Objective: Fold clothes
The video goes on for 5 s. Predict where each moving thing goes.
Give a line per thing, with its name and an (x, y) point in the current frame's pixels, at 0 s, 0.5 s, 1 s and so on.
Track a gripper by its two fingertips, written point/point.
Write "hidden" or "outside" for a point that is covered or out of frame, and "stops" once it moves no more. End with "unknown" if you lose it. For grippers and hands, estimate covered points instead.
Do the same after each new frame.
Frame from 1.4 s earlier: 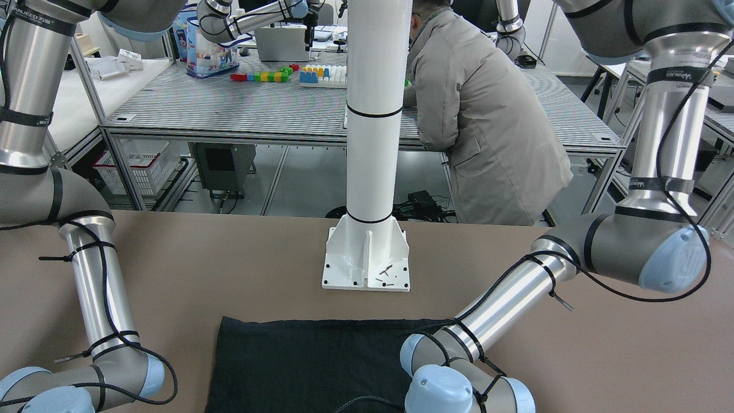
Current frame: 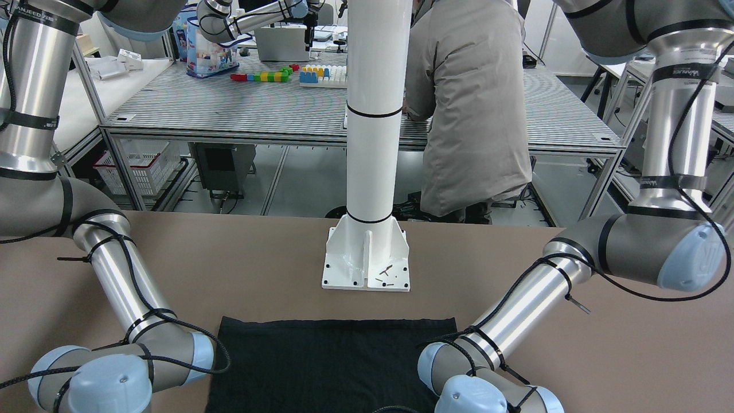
left gripper: outside outside outside outside outside (221, 403)/(277, 404) (223, 382)/(274, 388) (227, 365)/(267, 371) (225, 358)/(258, 359) (222, 350)/(250, 350) (219, 344)/(244, 342)
right gripper: outside outside outside outside outside outside outside (405, 382)/(451, 386) (415, 360)/(455, 365) (425, 340)/(459, 347) (435, 323)/(463, 332)

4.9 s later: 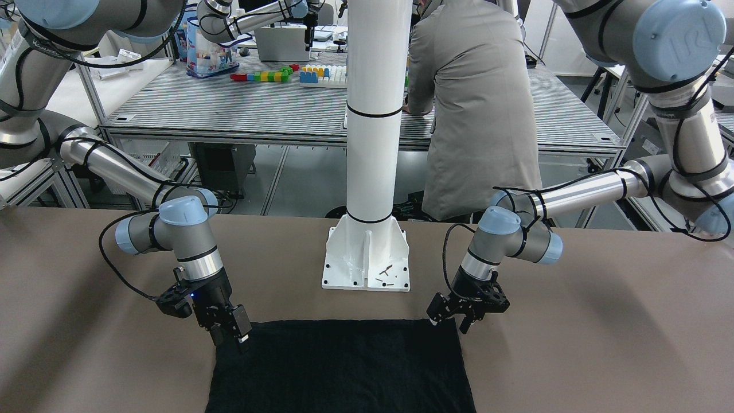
left gripper: (219, 344)/(244, 342) (219, 344)/(244, 342) (219, 344)/(244, 342) (219, 344)/(244, 342) (213, 339)/(239, 337) (208, 329)/(233, 329) (217, 323)/(237, 324) (223, 320)/(237, 322) (226, 320)/(231, 321) (229, 325)/(234, 326) (233, 331)/(238, 331)
right gripper: (434, 324)/(463, 333) (439, 321)/(462, 328) (444, 320)/(460, 324) (448, 320)/(457, 322) (450, 320)/(455, 321) (448, 320)/(453, 321) (446, 320)/(451, 321) (444, 320)/(448, 321) (441, 319)/(445, 320) (438, 314)/(443, 315) (436, 308)/(440, 309)

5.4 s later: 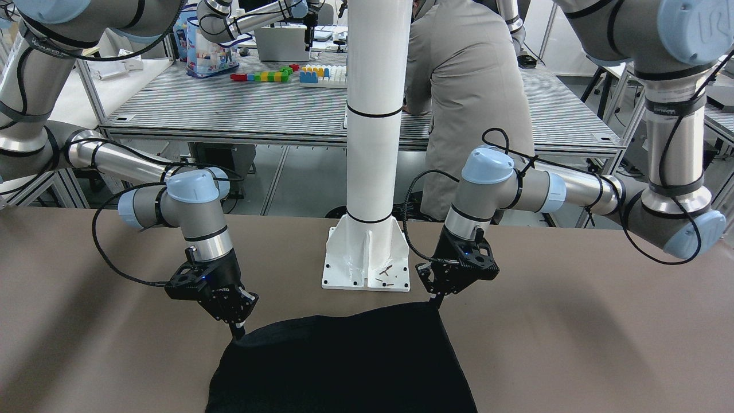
black T-shirt: (346, 365) (349, 358) (351, 347) (354, 335) (357, 328) (358, 347) (359, 365) (358, 380) (355, 384) stops
left gripper: (236, 335)/(241, 335) (244, 287)/(249, 286) (250, 256)/(254, 254) (253, 237)/(257, 235) (253, 230)/(257, 227) (237, 278)/(241, 275) (221, 325)/(225, 323) (206, 371)/(211, 368) (195, 400)/(208, 399) (189, 412)/(224, 412) (191, 412)/(245, 412)
right gripper: (434, 303)/(438, 304) (458, 292)/(463, 294) (465, 277)/(470, 279) (459, 258)/(463, 260) (455, 252)/(460, 254) (467, 311)/(472, 313) (478, 370)/(484, 371) (486, 411)/(493, 412) outside outside outside

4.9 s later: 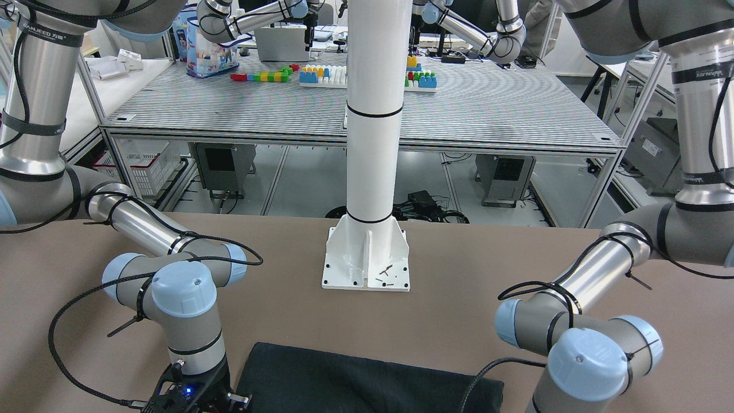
right gripper: outside outside (489, 389)/(537, 403) (483, 390)/(527, 406) (476, 391)/(518, 409) (479, 392)/(503, 404) (491, 394)/(507, 402) (502, 396)/(511, 400) outside outside outside

